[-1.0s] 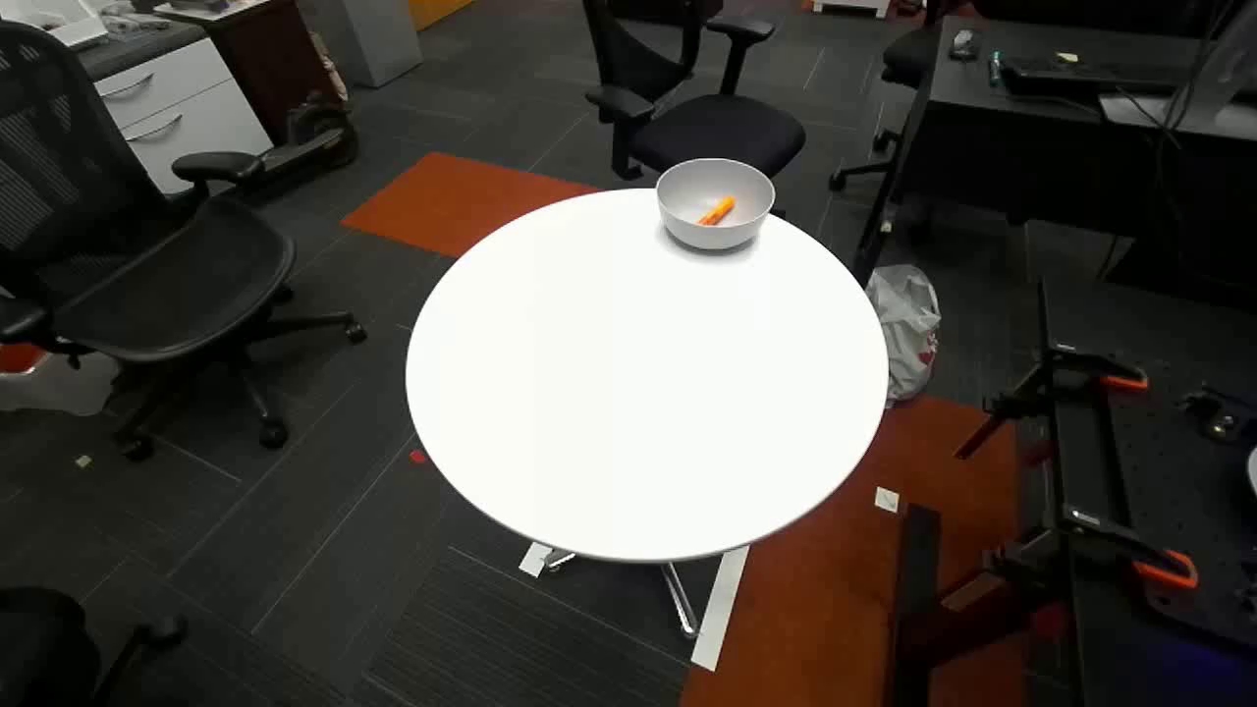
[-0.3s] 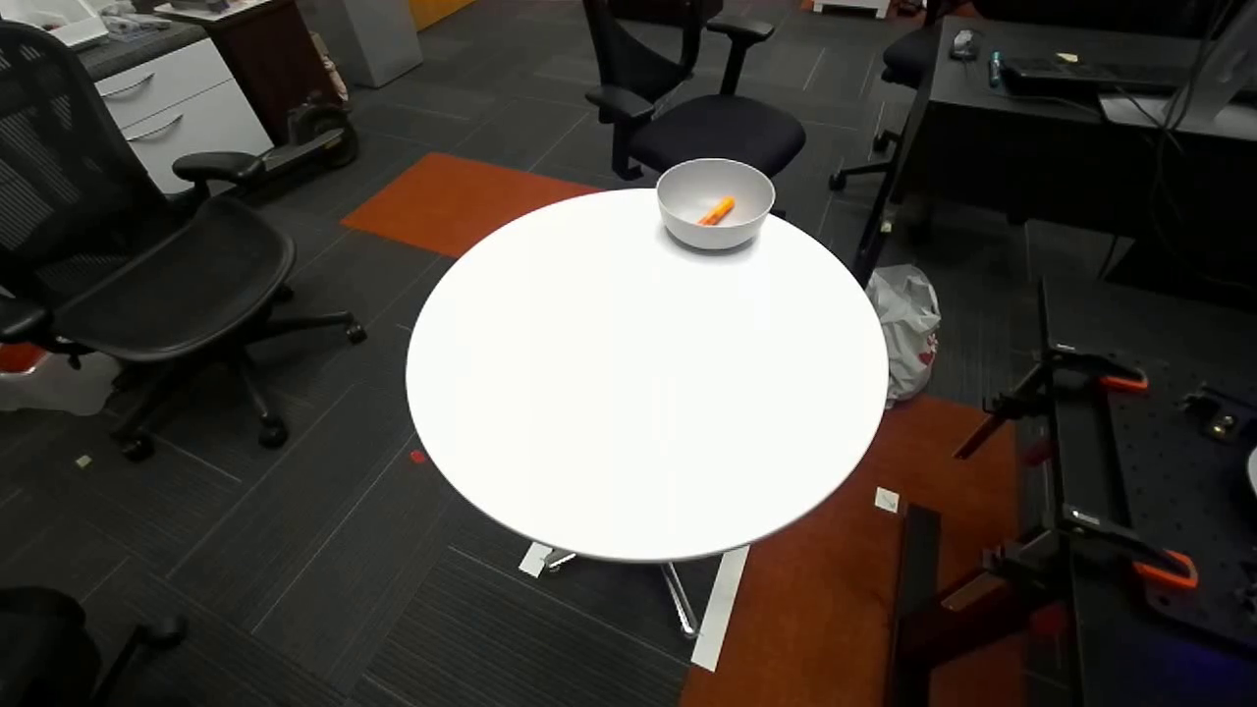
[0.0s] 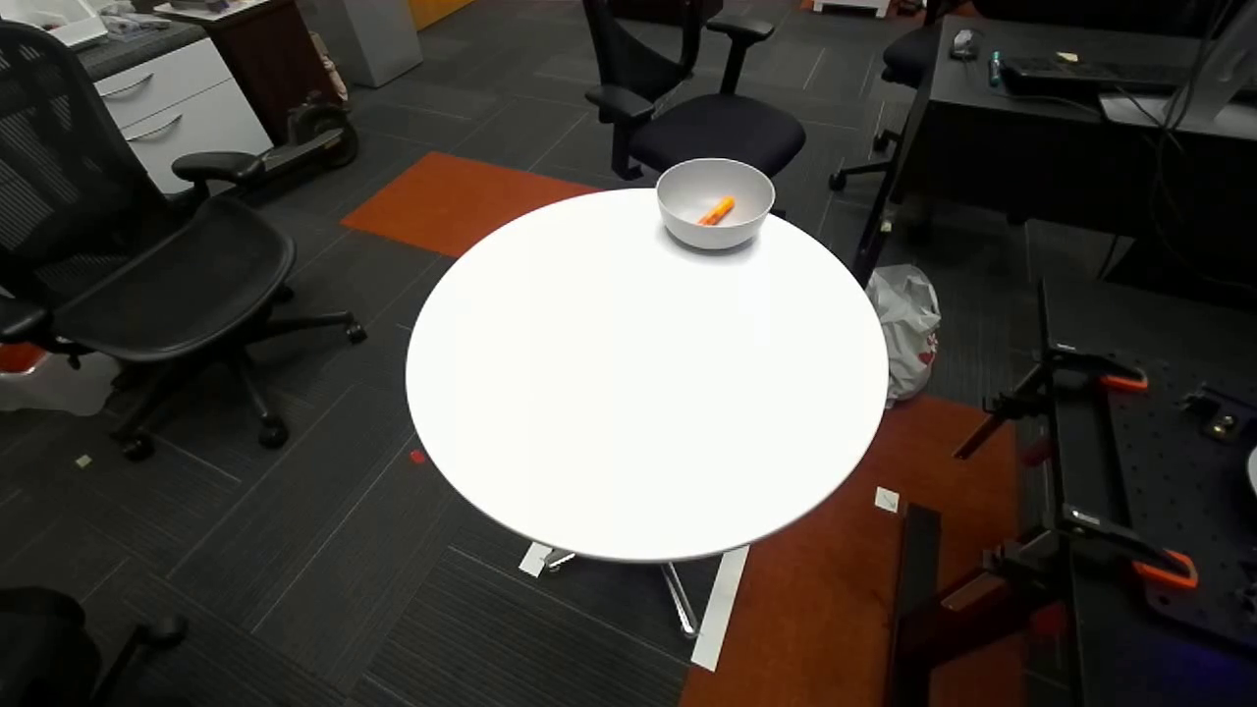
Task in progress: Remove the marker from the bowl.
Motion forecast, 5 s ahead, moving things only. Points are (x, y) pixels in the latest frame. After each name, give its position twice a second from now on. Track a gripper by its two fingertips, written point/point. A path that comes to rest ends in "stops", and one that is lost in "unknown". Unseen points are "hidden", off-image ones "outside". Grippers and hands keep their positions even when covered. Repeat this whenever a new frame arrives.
gripper: outside outside outside (770, 56)/(690, 39) (782, 82)/(708, 66) (778, 83)/(705, 65) (756, 103)/(689, 77) (764, 140)/(703, 123) (766, 168)/(708, 157) (757, 190)/(701, 181) (755, 207)/(699, 199)

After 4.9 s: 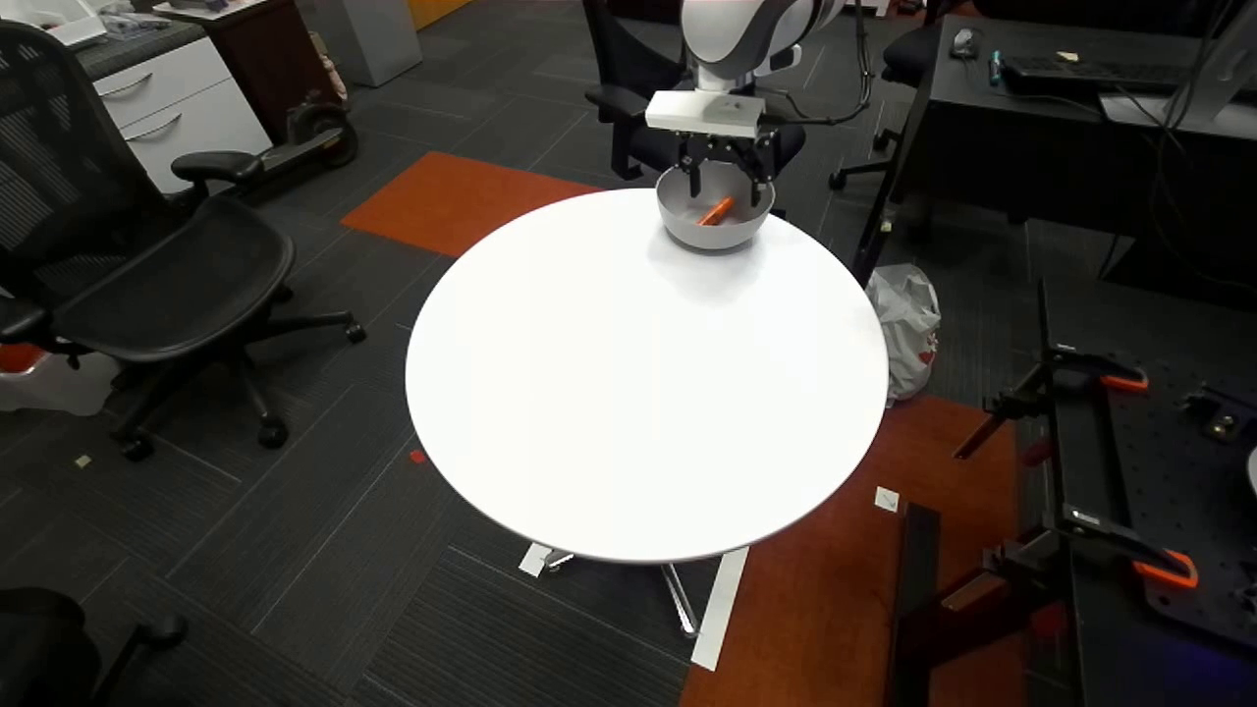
orange marker: (713, 214) (713, 214) (716, 217) (709, 213) (698, 178) (698, 175) (698, 222) (700, 286) (717, 334) (723, 347) (733, 344)
gripper: (754, 201)/(699, 193) (754, 220)/(702, 213) (737, 225)/(716, 222) (726, 218)/(715, 216) (705, 175)/(694, 171) (707, 168)/(694, 164) (703, 219)/(689, 218) (695, 283)/(681, 286) (712, 327)/(700, 335) (717, 328)/(703, 341) (731, 308)/(690, 345)

